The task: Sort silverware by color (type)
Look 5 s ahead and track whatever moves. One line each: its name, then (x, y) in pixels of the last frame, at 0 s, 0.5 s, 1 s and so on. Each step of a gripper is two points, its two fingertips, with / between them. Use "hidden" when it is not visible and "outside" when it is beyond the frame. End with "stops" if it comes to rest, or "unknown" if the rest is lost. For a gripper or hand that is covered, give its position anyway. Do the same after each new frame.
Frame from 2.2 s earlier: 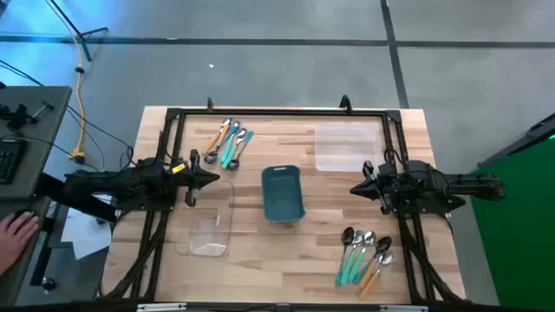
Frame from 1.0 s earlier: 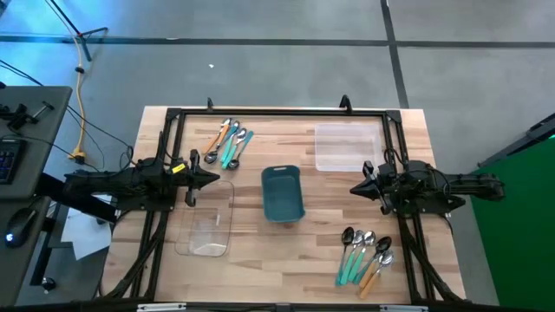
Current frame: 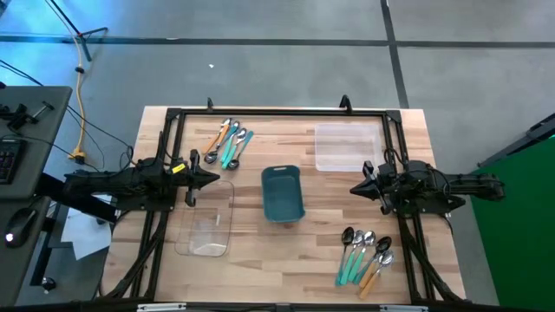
robot's right gripper: (350, 191)/(350, 191) (350, 191)/(350, 191) (350, 191)/(350, 191) (350, 191)/(350, 191) (350, 191)/(350, 191) (372, 157)/(372, 157) (364, 159)/(364, 159) (345, 197)/(345, 197) (355, 223)/(355, 223) (354, 223)/(356, 222) (351, 227)/(357, 221)

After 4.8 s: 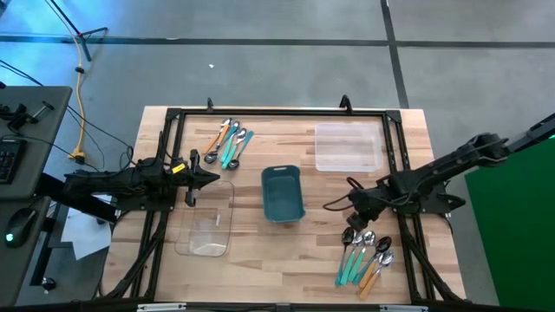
dark spoon with teal handle: (343, 255) (343, 255) (343, 254) (336, 253) (317, 223) (298, 194) (287, 175) stops
robot's left gripper: (220, 178)/(220, 178) (220, 178)/(220, 178) (220, 178)/(220, 178) (220, 178)/(220, 178) (220, 178)/(220, 178) (220, 178)/(220, 178) (220, 178)/(220, 178) (217, 174)/(217, 174) (208, 157)/(208, 157) (240, 159)/(240, 161) (265, 165)/(266, 178)
robot's right gripper: (353, 227)/(359, 222) (348, 233)/(353, 226) (347, 234)/(350, 230) (341, 237)/(341, 237) (316, 213)/(316, 213) (312, 163)/(312, 163) (312, 160)/(312, 160) (312, 160)/(312, 160) (312, 159)/(312, 159) (310, 154)/(310, 154) (310, 153)/(310, 153)

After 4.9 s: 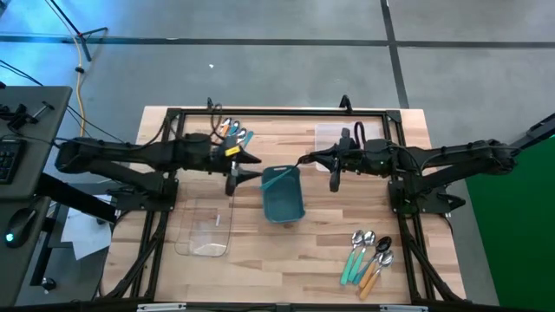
dark spoon with teal handle: (287, 172) (282, 172) (281, 170) (279, 168) (247, 176) (218, 188) (207, 204) (208, 211) (209, 213) stops
robot's left gripper: (261, 163)/(262, 175) (275, 172)/(276, 186) (275, 178)/(275, 179) (270, 173)/(270, 173) (245, 171)/(245, 171) (202, 201)/(202, 201) (196, 221)/(196, 221) (202, 226)/(202, 226) (206, 225)/(206, 225) stops

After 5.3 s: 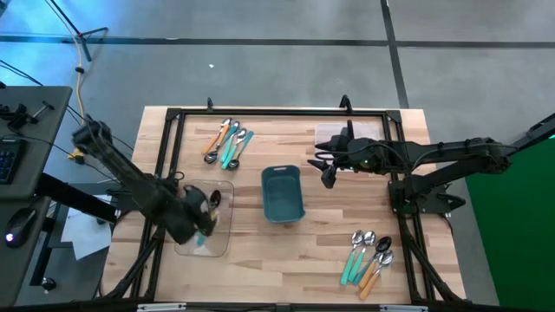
robot's left gripper: (210, 215)/(215, 218) (216, 151)/(218, 157) (238, 151)/(240, 158) (239, 150)/(241, 157) (239, 150)/(241, 157) (245, 152)/(246, 155) (249, 161)/(249, 161) (249, 161)/(249, 161) (249, 159)/(249, 160) (247, 152)/(249, 162) (235, 125)/(243, 131)
robot's right gripper: (309, 160)/(315, 147) (302, 165)/(304, 151) (301, 163)/(304, 149) (301, 163)/(304, 149) (301, 163)/(304, 149) (301, 162)/(304, 148) (301, 162)/(304, 148) (302, 162)/(302, 161) stops

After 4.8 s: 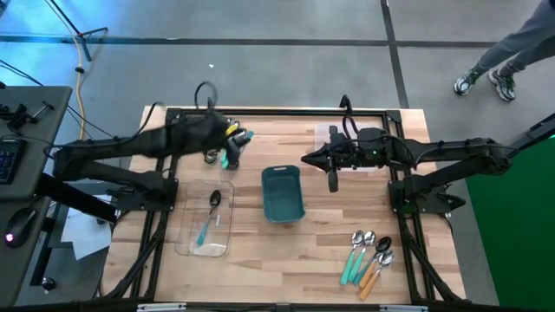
dark spoon with teal handle: (240, 151) (240, 151) (240, 151) (240, 151) (242, 152) (247, 143) (253, 134) (247, 142) (239, 162) (238, 171) (209, 205)
robot's left gripper: (242, 130)/(249, 137) (236, 134)/(243, 140) (234, 148)/(242, 153) (238, 150)/(245, 155) (241, 154)/(244, 156) (244, 156)/(244, 156) (257, 135)/(257, 135) (244, 147)/(244, 147) (241, 162)/(241, 162) (239, 172)/(239, 172) (208, 208)/(208, 208)

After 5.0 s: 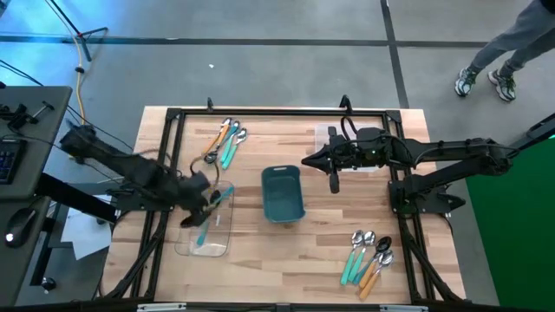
dark spoon with teal handle: (209, 205) (209, 213) (212, 221) (214, 224) stops
robot's left gripper: (208, 208)/(208, 208) (206, 214)/(206, 214) (216, 220)/(216, 220) (212, 222)/(214, 223) (212, 220)/(216, 223) (229, 166)/(230, 168) (242, 145)/(242, 145) (252, 149)/(252, 149) stops
robot's right gripper: (302, 162)/(302, 162) (303, 161)/(303, 161) (303, 162)/(303, 162) (304, 163)/(304, 163) (304, 161)/(304, 161) (302, 160)/(302, 160) (302, 159)/(302, 159) (302, 159)/(302, 159) (302, 159)/(302, 159) (330, 212)/(330, 212) (366, 248)/(366, 248)

